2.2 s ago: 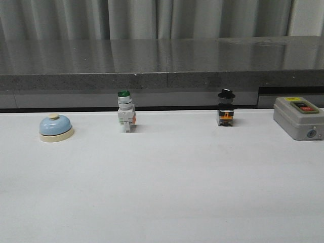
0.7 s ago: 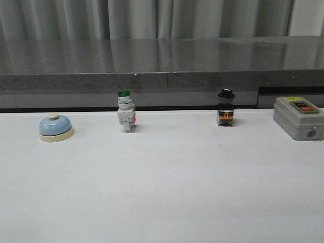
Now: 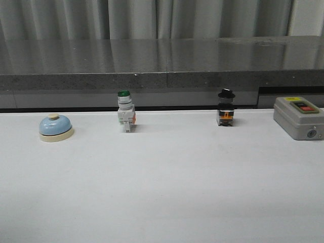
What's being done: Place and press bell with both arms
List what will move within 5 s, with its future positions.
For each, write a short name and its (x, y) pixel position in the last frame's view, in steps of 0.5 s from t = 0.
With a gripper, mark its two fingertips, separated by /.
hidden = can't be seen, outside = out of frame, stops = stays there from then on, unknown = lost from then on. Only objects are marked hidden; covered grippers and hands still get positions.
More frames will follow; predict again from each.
blue bell with cream base: (56, 128) (56, 128) (56, 128) (56, 128) (56, 128) (56, 128) (56, 128) (72, 128) (115, 127) (158, 127) (179, 153)
robot's left gripper: outside outside outside (11, 73)/(47, 70) (35, 102)/(67, 101) (42, 127)/(73, 126) (47, 127)/(69, 127) (44, 120)/(65, 119) (59, 60)/(82, 59) (152, 90)/(175, 93) (173, 156)/(198, 165)

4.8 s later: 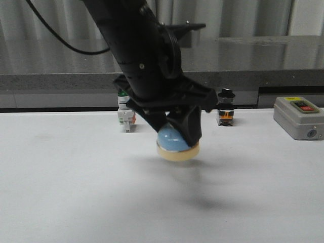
blue bell with cream base: (178, 142) (181, 170) stops
robot's left gripper: (171, 134)/(195, 142) (174, 164)/(199, 173) (169, 164)/(209, 177) (160, 71)/(203, 71) (42, 9)/outside outside outside stops

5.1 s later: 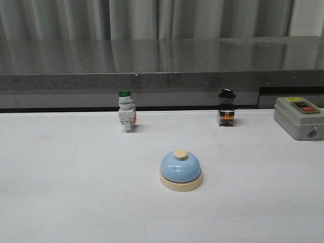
robot's right gripper: outside outside outside outside outside outside outside (274, 76)/(274, 76) (184, 114)/(184, 114) (179, 132)/(179, 132) (183, 157)/(183, 157)

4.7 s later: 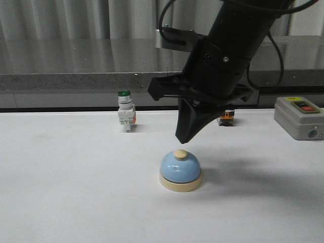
robot's right gripper: (181, 140)/(181, 140) (182, 157)/(182, 157) (188, 106)/(188, 106) (262, 41)/(262, 41) outside outside stops

